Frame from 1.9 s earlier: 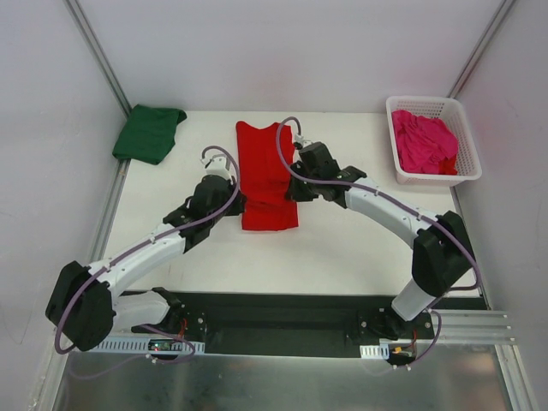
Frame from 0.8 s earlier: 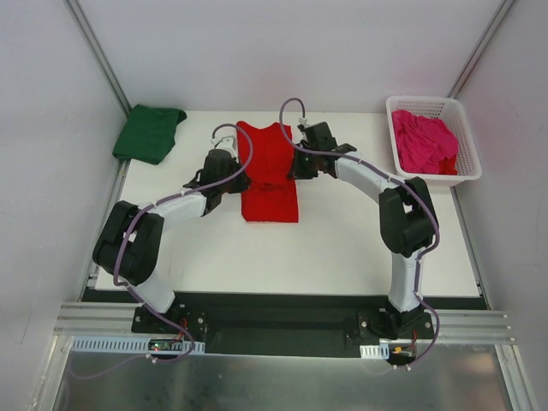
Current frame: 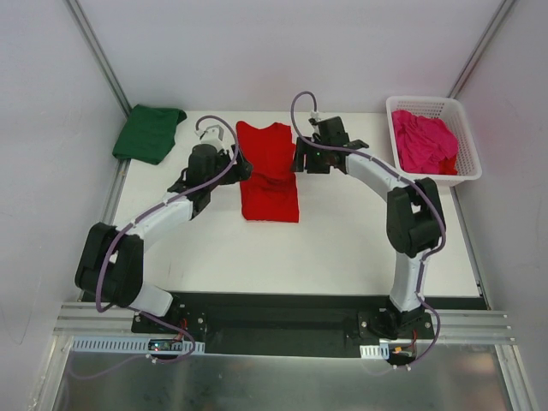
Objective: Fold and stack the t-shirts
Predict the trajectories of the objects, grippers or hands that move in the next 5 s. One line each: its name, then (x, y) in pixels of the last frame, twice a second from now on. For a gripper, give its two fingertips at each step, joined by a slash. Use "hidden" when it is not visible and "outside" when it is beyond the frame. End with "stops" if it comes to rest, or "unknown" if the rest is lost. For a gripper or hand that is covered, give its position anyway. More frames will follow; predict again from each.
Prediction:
robot's left gripper: (233, 168)/(252, 166) (260, 184)/(260, 184) (275, 190)/(275, 190) (277, 191)/(277, 191) (279, 181)/(280, 181) (260, 145)/(260, 145) (259, 162)/(259, 162) (270, 180)/(271, 180) (246, 211)/(256, 211) (235, 220)/(247, 220) (237, 220)/(246, 220)
robot's right gripper: (292, 170)/(308, 170) (307, 179)/(324, 180) (317, 191)/(334, 192) (319, 194)/(337, 194) (320, 197)/(338, 198) (322, 200)/(340, 200) (322, 204)/(341, 205) (312, 210)/(321, 212) (298, 217)/(310, 219) (293, 223)/(306, 224) (290, 218)/(304, 220)

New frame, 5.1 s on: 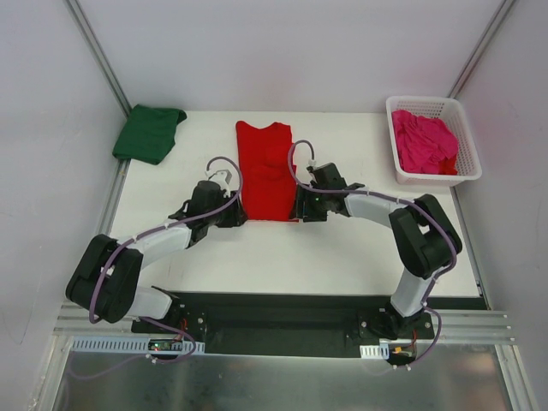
red t-shirt: (267, 173) (267, 173) (267, 173) (267, 173) (266, 175) (259, 185) (256, 194) stops
robot's left gripper: (238, 216)/(248, 216) (241, 211)/(250, 211) (244, 211)/(252, 211) (249, 211)/(252, 211) (249, 210)/(249, 210) (241, 225)/(241, 225) (238, 238)/(242, 238) (235, 216)/(246, 217) (250, 215)/(251, 215) (261, 210)/(261, 210) (272, 204)/(272, 204)
robot's right gripper: (290, 218)/(303, 219) (290, 213)/(303, 214) (288, 210)/(300, 212) (289, 212)/(296, 213) (293, 215)/(293, 215) (295, 224)/(295, 224) (300, 227)/(310, 228) (302, 226)/(310, 226) (286, 228)/(286, 228) (279, 238)/(279, 238) (279, 238)/(279, 238)

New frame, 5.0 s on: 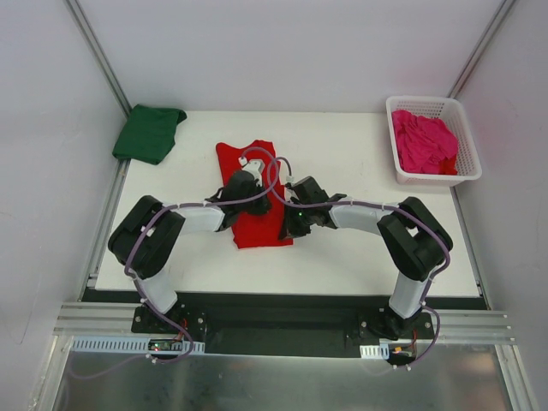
robot's left gripper: (272, 204)/(272, 204) (263, 190)/(264, 190) (248, 183)/(248, 183) (243, 154)/(243, 154) (240, 198)/(240, 198) (248, 196)/(248, 196) (254, 208)/(254, 208) (253, 206)/(253, 206) (241, 188)/(243, 188) (239, 193)/(239, 193) (241, 171)/(242, 171)
robot's right gripper: (279, 238)/(279, 238) (279, 238)/(279, 238) (279, 238)/(279, 238) (279, 238)/(279, 238) (281, 236)/(281, 236) (273, 215)/(273, 215) (279, 210)/(279, 210) (284, 209)/(284, 209) (296, 208)/(299, 207) (305, 209)/(307, 209) (309, 217)/(311, 217)

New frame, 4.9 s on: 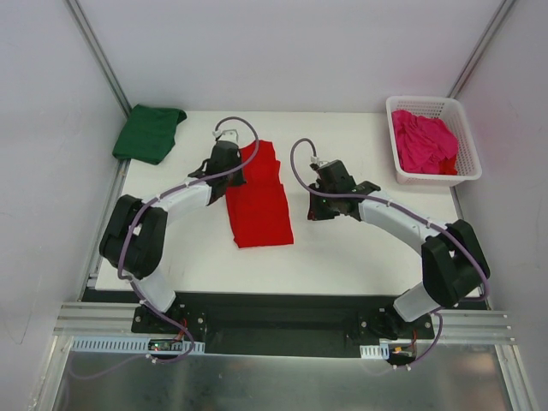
red t-shirt: (255, 195) (255, 195) (255, 195) (264, 196) (269, 200) (267, 202) (266, 204) stops
robot's left gripper: (241, 175)/(241, 175) (243, 166)/(243, 166) (241, 177)/(241, 177) (257, 177)/(257, 177) (260, 181)/(260, 181) (256, 185)/(256, 185) (254, 188)/(255, 188) (253, 171)/(253, 171) (229, 199)/(230, 199) (215, 247)/(228, 245) (220, 257)/(237, 254)
robot's right gripper: (309, 217)/(311, 217) (310, 217)/(312, 217) (312, 214)/(313, 214) (321, 209)/(322, 208) (323, 208)/(324, 208) (323, 207)/(325, 207) (323, 207)/(325, 207) (325, 214)/(326, 214) (312, 229)/(328, 229) (289, 249)/(308, 247) (286, 264)/(304, 263)

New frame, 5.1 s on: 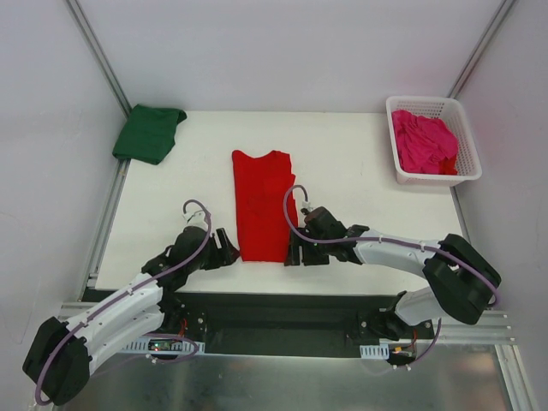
red t-shirt: (265, 207) (265, 207) (265, 207) (265, 207) (265, 207) (264, 203) (263, 199) (263, 196) (263, 189) (263, 184) (262, 181)
robot's left gripper: (222, 255)/(239, 252) (231, 252)/(247, 249) (236, 250)/(250, 248) (240, 251)/(251, 249) (247, 251)/(250, 251) (250, 248)/(250, 248) (252, 230)/(252, 230) (251, 228)/(251, 228) (250, 211)/(251, 211) (248, 185)/(249, 185) (249, 170)/(249, 170)
robot's right gripper: (285, 264)/(303, 263) (283, 261)/(301, 261) (281, 258)/(300, 258) (281, 256)/(297, 256) (289, 259)/(290, 259) (292, 258)/(292, 258) (290, 234)/(290, 234) (298, 225)/(298, 225) (295, 202)/(295, 202) (291, 184)/(291, 184) (289, 170)/(289, 170)

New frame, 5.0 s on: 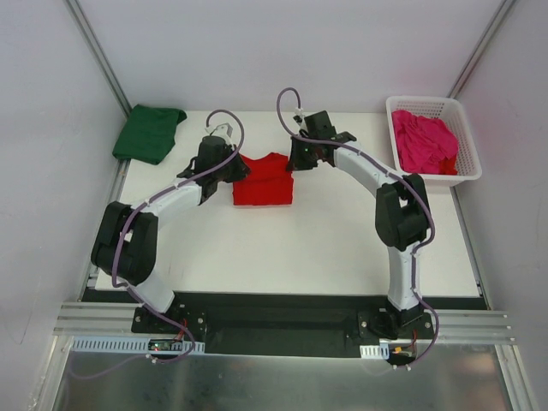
robot's left gripper: (249, 169)/(249, 169) (248, 167)/(249, 167) (239, 164)/(246, 163) (229, 145)/(243, 143) (247, 159)/(247, 159) (273, 161)/(273, 161) (281, 148)/(281, 148) (278, 156)/(279, 156) (276, 139)/(276, 139) (266, 157)/(267, 157) (259, 153)/(259, 153)
robot's right gripper: (289, 169)/(289, 169) (287, 168)/(287, 168) (284, 163)/(299, 163) (296, 171)/(313, 172) (314, 187)/(316, 186) (318, 207)/(318, 207) (318, 210)/(318, 210) (318, 211)/(318, 211) (317, 214)/(317, 214) (312, 212)/(312, 212) (312, 212)/(312, 212)

